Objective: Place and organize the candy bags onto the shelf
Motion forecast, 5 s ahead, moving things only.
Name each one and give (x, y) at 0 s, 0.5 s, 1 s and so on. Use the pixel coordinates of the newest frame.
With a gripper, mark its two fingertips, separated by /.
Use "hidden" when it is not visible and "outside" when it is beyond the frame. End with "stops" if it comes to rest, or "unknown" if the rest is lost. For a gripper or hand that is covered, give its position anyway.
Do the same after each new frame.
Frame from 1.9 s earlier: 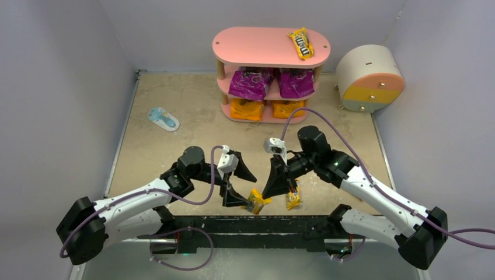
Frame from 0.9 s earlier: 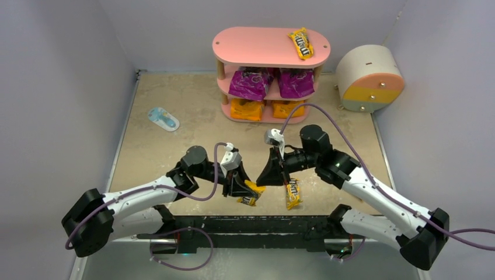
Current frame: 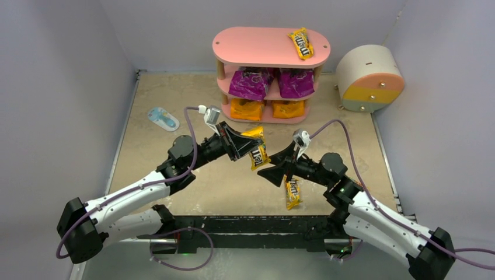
yellow M&M's candy bag: (256, 148) (255, 145) (255, 134) (265, 94) (279, 44) stops
robot's left gripper: (261, 139)/(262, 140) (259, 135)/(259, 136) (255, 130)/(258, 135) (208, 122)/(225, 123) (196, 130)/(217, 129) (196, 132)/(217, 131) (196, 133)/(217, 132) (196, 134)/(218, 132) (203, 137)/(224, 137) (214, 145)/(235, 147) (215, 142)/(236, 146)
robot's right gripper: (258, 171)/(264, 159) (258, 165)/(260, 155) (257, 156)/(257, 154) (261, 102)/(264, 102) (276, 55)/(280, 55) (278, 49)/(282, 49) (277, 46)/(287, 47) (281, 47)/(299, 48) (292, 113)/(312, 113) (289, 169)/(306, 171) (288, 181)/(296, 182)

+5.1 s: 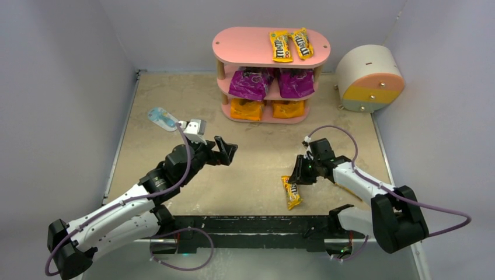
yellow M&M's candy bag: (292, 193) (283, 167) (277, 150) (270, 163) (265, 174) (264, 178) (261, 163) (254, 88) (264, 41) (266, 36) (262, 41)
robot's left gripper: (215, 141)/(236, 145) (236, 148)/(252, 158) (271, 157)/(278, 163) (272, 165)/(273, 167) (259, 179)/(259, 182) (258, 183)/(258, 186) (238, 145)/(249, 162) (176, 134)/(201, 132) (174, 138)/(199, 134) stops
robot's right gripper: (289, 181)/(293, 182) (281, 157)/(282, 157) (278, 141)/(278, 141) (275, 140)/(284, 141) (275, 163)/(285, 152) (264, 174)/(267, 168) (268, 161)/(268, 161) (263, 88)/(263, 88) (276, 32)/(276, 32) (271, 36)/(271, 36) (267, 40)/(271, 44)

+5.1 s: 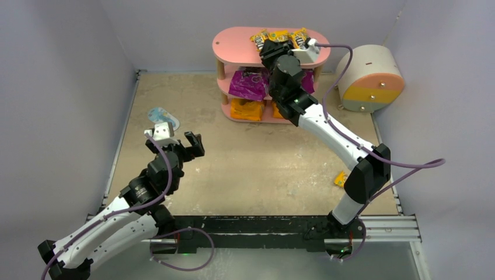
yellow M&M's candy bag: (352, 186) (352, 186) (352, 186) (352, 186) (352, 186) (352, 186) (351, 185) (349, 183) (334, 180) (299, 172) (296, 172)
robot's left gripper: (174, 139)/(199, 134) (176, 139)/(201, 135) (178, 139)/(203, 136) (178, 139)/(203, 136) (178, 139)/(203, 136) (179, 139)/(205, 136) (183, 139)/(208, 137) (188, 138)/(213, 138) (187, 138)/(212, 137) (193, 139)/(218, 139) (204, 142)/(227, 145)
robot's right gripper: (267, 40)/(271, 44) (274, 33)/(282, 42) (249, 33)/(273, 40) (247, 49)/(271, 52) (248, 49)/(272, 51) (282, 50)/(307, 54) (326, 123)/(348, 136) (349, 171)/(361, 191) (322, 160)/(333, 177) (284, 150)/(302, 158) (300, 169)/(314, 176)

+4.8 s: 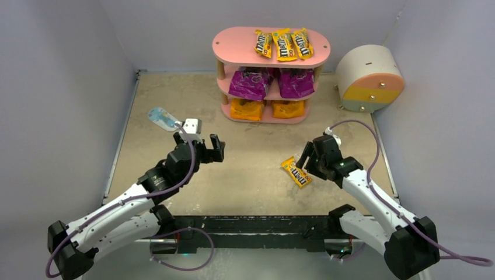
yellow M&M's candy bag: (296, 172) (296, 172) (293, 172) (292, 172) (283, 155) (274, 138) (272, 138) (258, 122) (249, 87) (243, 46) (243, 42)
robot's left gripper: (200, 140)/(223, 142) (206, 143)/(229, 147) (209, 145)/(232, 149) (210, 145)/(233, 149) (229, 148)/(249, 154) (260, 152)/(268, 156) (268, 149)/(271, 150) (262, 141)/(263, 142) (224, 60)/(225, 61) (240, 48)/(241, 48) (240, 50)/(245, 51)
robot's right gripper: (297, 164)/(312, 171) (298, 168)/(312, 173) (290, 172)/(301, 175) (294, 176)/(297, 176) (287, 163)/(287, 163) (276, 144)/(276, 144) (274, 145)/(274, 145) (276, 142)/(290, 144) (290, 144)/(309, 148) (293, 148)/(312, 152) (293, 152)/(312, 157)

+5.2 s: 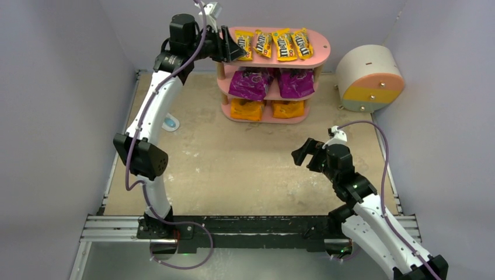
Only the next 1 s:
robot's left gripper: (237, 50)/(245, 51) (225, 48)/(242, 51) (187, 117)/(208, 116)
robot's right gripper: (293, 152)/(312, 157) (294, 152)/(313, 156) (304, 146)/(323, 152)

